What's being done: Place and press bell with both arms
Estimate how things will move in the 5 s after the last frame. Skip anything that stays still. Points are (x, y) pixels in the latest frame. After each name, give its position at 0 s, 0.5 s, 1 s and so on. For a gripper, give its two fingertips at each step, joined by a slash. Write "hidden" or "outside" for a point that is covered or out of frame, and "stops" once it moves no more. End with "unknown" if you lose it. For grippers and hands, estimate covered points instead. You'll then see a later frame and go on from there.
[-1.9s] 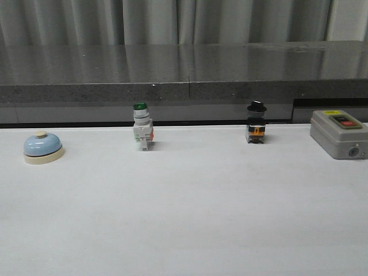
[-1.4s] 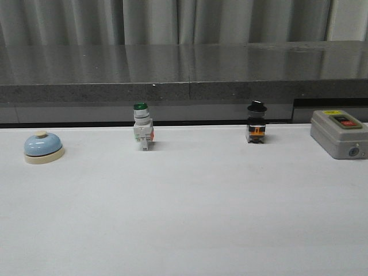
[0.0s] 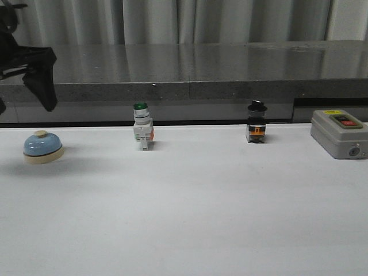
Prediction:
blue bell with cream base: (44, 148) (44, 148) (43, 148) (41, 125) (80, 94) (155, 118) (191, 157) (191, 169) (190, 180) stops
robot's left gripper: (8, 116)/(46, 111) (20, 144)/(55, 142) (30, 149)/(58, 148) (31, 141)/(56, 140) (56, 79)/(82, 78) (152, 107)/(180, 111) (180, 168)/(207, 177) (178, 172)/(210, 182) (183, 140)/(200, 145) (157, 89)/(157, 89) (71, 71)/(71, 71)

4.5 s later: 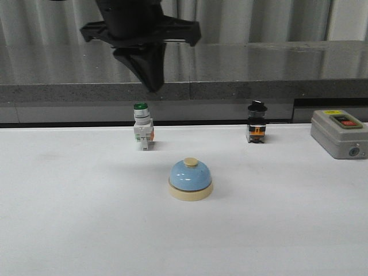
robot's left gripper: (157, 89)/(157, 89) (71, 71)/(71, 71) outside outside outside outside outside stops
robot's right gripper: outside outside outside outside outside outside outside outside outside outside (266, 72)/(266, 72)

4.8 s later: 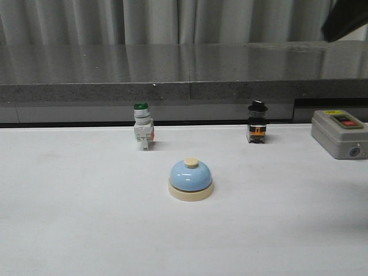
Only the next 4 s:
robot's right gripper: (327, 38)/(327, 38) (209, 117)/(209, 117) (187, 164)/(187, 164) (217, 109)/(217, 109) (345, 87)/(345, 87) outside outside outside outside

